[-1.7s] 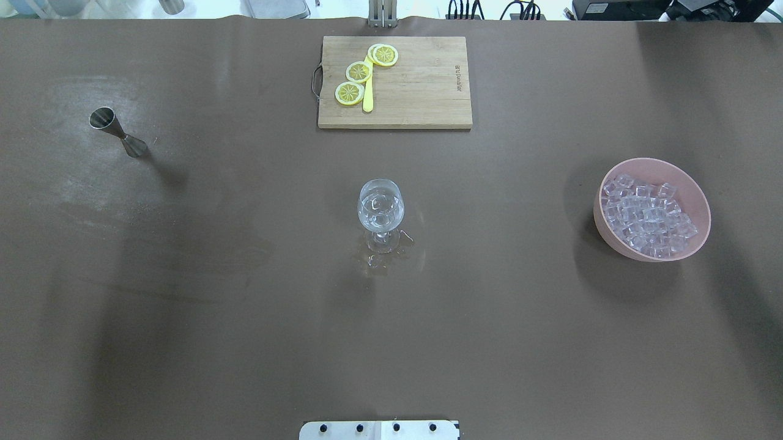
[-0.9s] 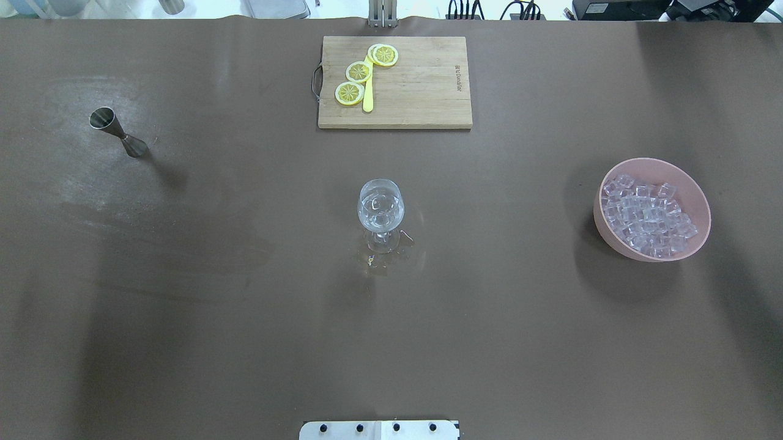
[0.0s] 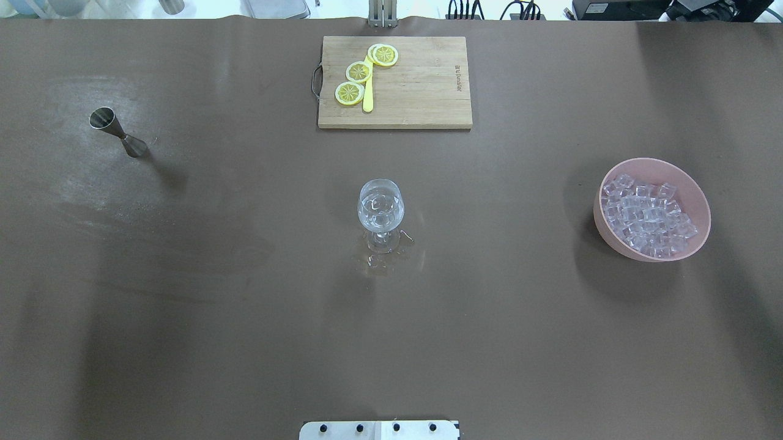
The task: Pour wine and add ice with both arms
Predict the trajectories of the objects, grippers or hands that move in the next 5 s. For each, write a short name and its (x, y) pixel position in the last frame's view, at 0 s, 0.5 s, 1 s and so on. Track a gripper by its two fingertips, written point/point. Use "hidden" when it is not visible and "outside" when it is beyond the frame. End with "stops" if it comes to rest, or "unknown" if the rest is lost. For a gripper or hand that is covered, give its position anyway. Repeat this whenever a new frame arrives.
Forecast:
robot's left gripper: outside outside outside outside/(27, 115) (32, 98)/(72, 116) (64, 112)/(105, 127) (83, 125)/(122, 136) (96, 124)/(134, 132) (91, 124)/(131, 131) (102, 129)/(142, 136) (104, 132)/(144, 139)

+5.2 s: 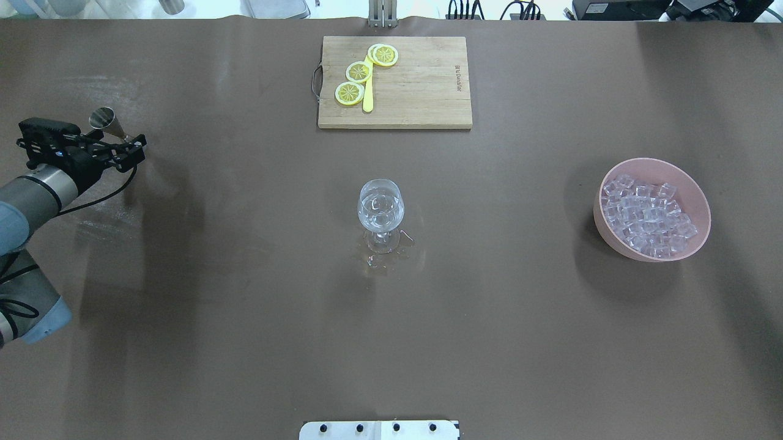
steel jigger: (117, 131) (117, 131) (117, 131) (117, 131) (117, 131) (118, 129) (118, 121) (126, 105) (158, 99) (195, 96) (233, 94)
robot's left gripper: (106, 132)/(146, 139) (113, 130)/(150, 136) (112, 129)/(147, 134) (113, 128)/(144, 132) (119, 126)/(139, 128) (119, 122)/(133, 123) (123, 117)/(135, 118) (131, 100)/(143, 101) (152, 75)/(164, 79) (181, 70)/(193, 76) (239, 90)/(250, 100)

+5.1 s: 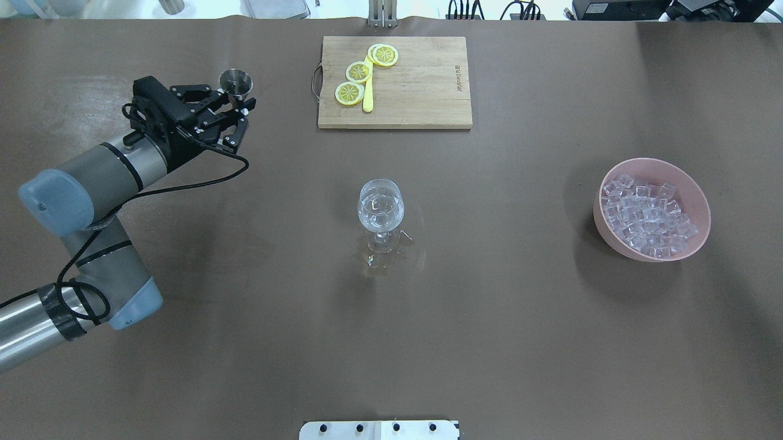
steel jigger: (237, 94) (266, 97) (294, 99) (306, 115) (320, 133) (345, 159) (351, 158) (345, 152) (343, 149) (349, 145) (355, 140)
robot's left gripper: (245, 91)/(256, 102) (282, 95)/(292, 107) (303, 103)/(313, 115) (311, 111)/(320, 123) (328, 128)/(337, 140) (347, 150)/(354, 162) (353, 143)/(358, 154) (348, 134)/(350, 145) (347, 131)/(348, 142) (349, 129)/(349, 139) (358, 121)/(360, 132)

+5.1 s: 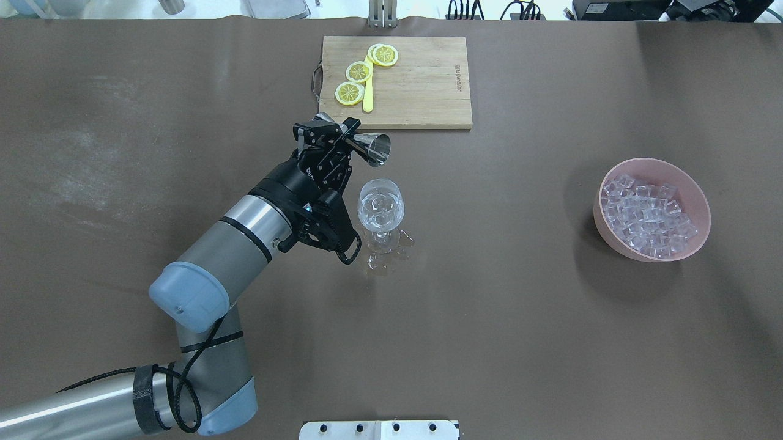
steel jigger: (356, 139) (341, 126) (303, 102) (246, 91) (183, 86) (143, 83) (104, 80) (89, 81) (91, 80) (92, 75) (93, 71)
robot's left gripper: (358, 121)/(360, 132) (348, 112)/(355, 124) (305, 96)/(316, 105) (255, 92)/(267, 98) (190, 88)/(201, 92) (132, 74)/(142, 77) (107, 80)/(117, 81) (99, 83)/(109, 85) (101, 82)/(112, 84) (103, 77)/(114, 78) (104, 72)/(115, 73)
robot's right gripper: outside outside outside (755, 149)/outside (716, 165)/(766, 160) (679, 184)/(728, 174) (647, 206)/(692, 193) (632, 204)/(671, 193) (636, 209)/(669, 201) (651, 215)/(659, 213) (654, 206)/(654, 206)

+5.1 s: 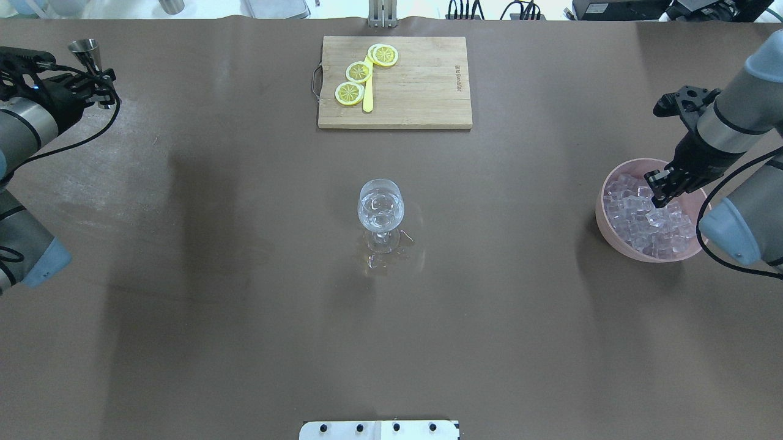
steel jigger: (93, 71) (91, 76) (85, 78) (88, 79) (97, 84) (103, 90) (105, 96) (106, 107) stops
robot's left gripper: (104, 72)/(115, 73) (102, 76)/(112, 77) (93, 80)/(104, 80) (99, 74)/(110, 74) (107, 83)/(117, 83) (110, 88)/(121, 88) (110, 93)/(121, 93) (100, 95)/(133, 96) (92, 108)/(127, 111) (67, 132)/(100, 137) (47, 131)/(78, 135)
robot's right gripper: (655, 204)/(655, 204) (657, 194)/(657, 193) (646, 192)/(675, 188) (641, 190)/(687, 183) (640, 190)/(685, 183) (639, 189)/(684, 182) (639, 189)/(684, 182) (638, 190)/(683, 183) (637, 189)/(682, 182) (637, 188)/(682, 180) (636, 195)/(682, 186)

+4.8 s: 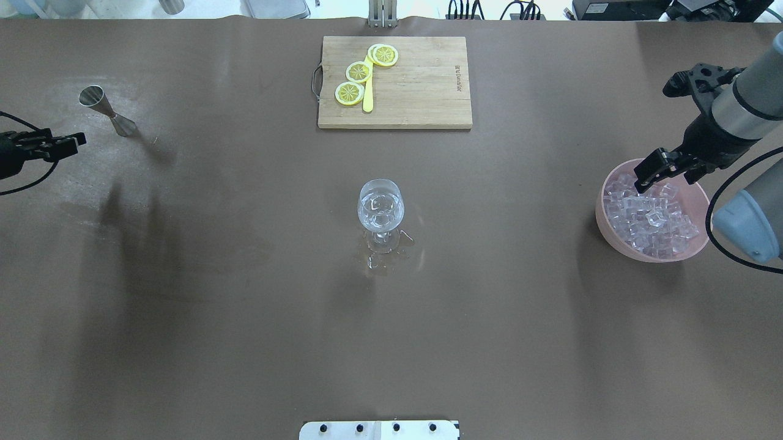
clear ice cube: (655, 219) (655, 219) (655, 219) (655, 219) (655, 219) (655, 219) (652, 206) (616, 166) (545, 156) (484, 176) (425, 197)
robot's left gripper: (54, 133)/(86, 137) (45, 130)/(76, 134) (48, 127)/(78, 131) (46, 127)/(77, 131) (44, 125)/(74, 129) (42, 118)/(72, 122) (35, 114)/(64, 118) outside/(11, 109) outside outside outside
robot's right gripper: (637, 190)/(683, 181) (636, 200)/(681, 191) (636, 214)/(678, 205) (635, 219)/(671, 211) (639, 221)/(669, 215) (646, 221)/(659, 218) (645, 210)/(657, 207) (617, 166)/(630, 164) (538, 154)/(552, 155) (455, 179)/(470, 180) (404, 203)/(419, 204)

